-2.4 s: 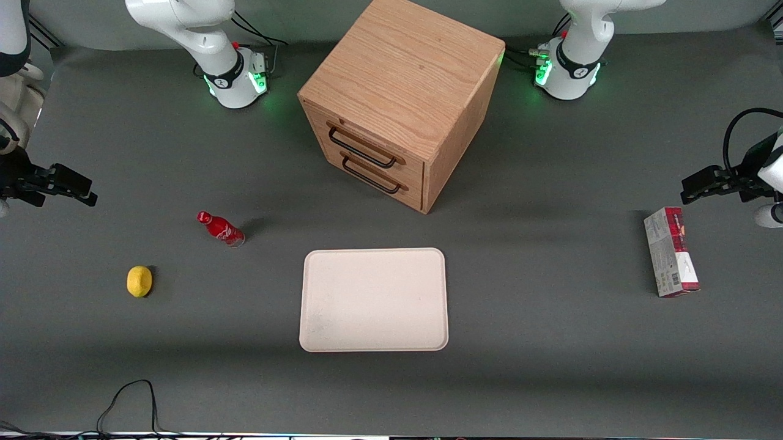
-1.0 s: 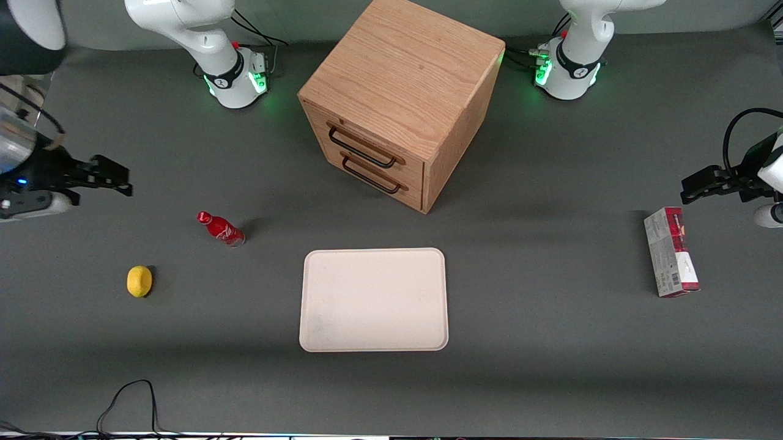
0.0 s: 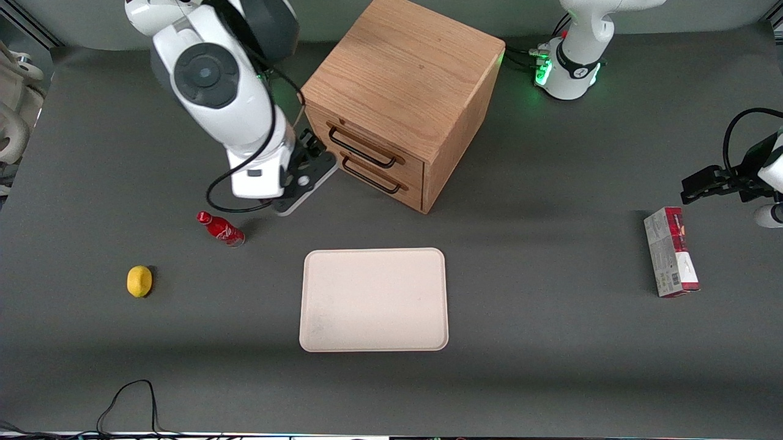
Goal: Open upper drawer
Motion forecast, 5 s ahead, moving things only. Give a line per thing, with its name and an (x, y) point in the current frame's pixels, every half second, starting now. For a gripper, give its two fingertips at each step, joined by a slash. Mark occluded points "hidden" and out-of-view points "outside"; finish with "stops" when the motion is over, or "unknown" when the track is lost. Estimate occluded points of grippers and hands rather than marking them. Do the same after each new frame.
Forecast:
wooden upper drawer with black handle: (391, 106) (391, 106) (391, 106) (391, 106) (391, 106) (391, 106) (391, 106) (391, 106) (391, 106) (382, 121) (371, 137)
gripper: (283, 196)/(315, 165) (317, 175)/(343, 141) (329, 161)/(352, 125) (336, 164)/(356, 126) (335, 165)/(355, 129) (337, 173)/(357, 139) (338, 176)/(358, 143) (338, 181)/(358, 148) (339, 185)/(359, 153) (326, 202)/(347, 171) (316, 221)/(339, 190)

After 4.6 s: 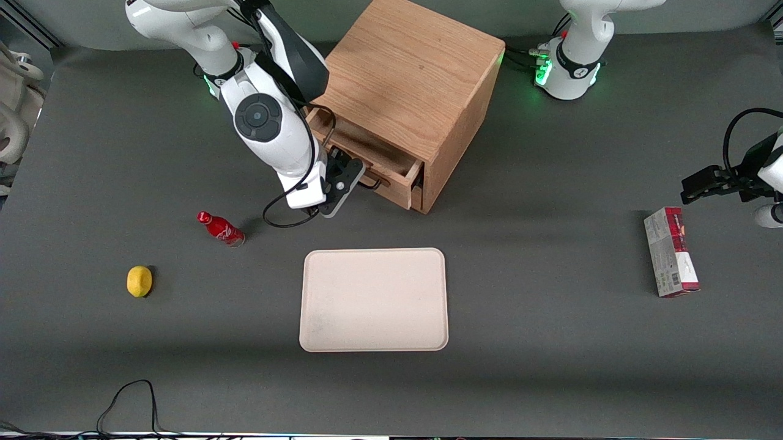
wooden upper drawer with black handle: (379, 125) (369, 140) (361, 152) (353, 163) (345, 175) (339, 184) stops
gripper: (323, 207)/(345, 176) (313, 225)/(336, 194) (302, 242)/(325, 209) (293, 254)/(317, 221) (283, 266)/(308, 234) (273, 276)/(299, 245) (267, 277)/(294, 245) (228, 270)/(262, 237) (121, 246)/(170, 229) (46, 229)/(96, 222) (45, 209)/(91, 206)

